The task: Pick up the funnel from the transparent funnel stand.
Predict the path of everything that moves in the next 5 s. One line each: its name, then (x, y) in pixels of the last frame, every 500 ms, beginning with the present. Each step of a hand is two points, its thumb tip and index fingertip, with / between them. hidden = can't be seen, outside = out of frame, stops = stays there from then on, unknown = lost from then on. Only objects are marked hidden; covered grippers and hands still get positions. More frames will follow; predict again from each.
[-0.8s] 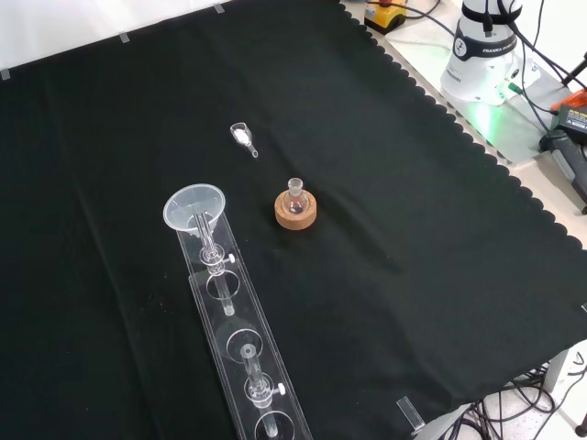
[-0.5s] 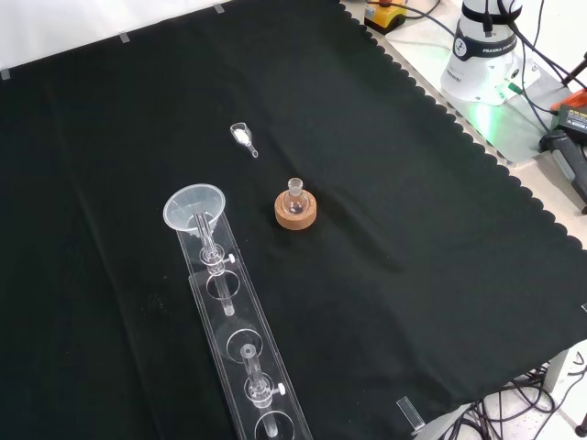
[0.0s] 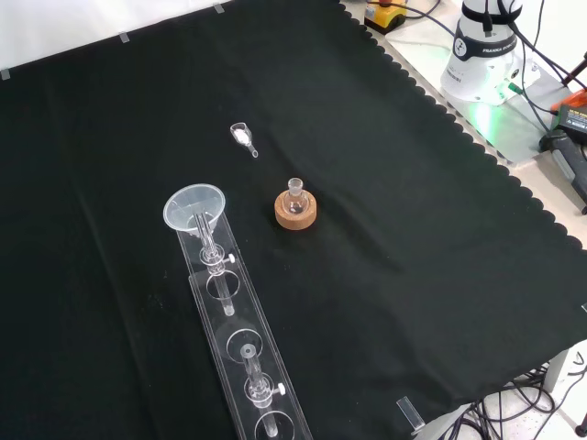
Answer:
five-fingered robot hand: outside outside outside outside (259, 69)/(161, 38) (263, 117)/(163, 95) (264, 162)/(163, 148) (248, 194)/(150, 188) (234, 208)/(141, 205) (242, 220)/(148, 218) (248, 232)/(156, 231)

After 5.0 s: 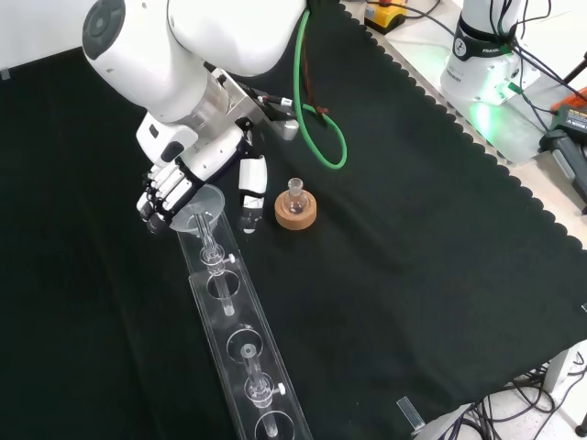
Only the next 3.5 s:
translucent plastic funnel: (195, 212) (195, 212) (199, 212) (204, 203) (207, 174) (231, 103) (255, 43) (281, 26)
glass tube with white stopcock: (214, 260) (214, 260) (218, 259) (227, 258) stops
five-fingered robot hand: (248, 232)/(156, 231) (239, 233)/(150, 229) (234, 237)/(152, 228) (236, 228)/(165, 223) (229, 204)/(161, 181) (251, 135)/(185, 105) (273, 75)/(211, 40) (300, 53)/(241, 27)

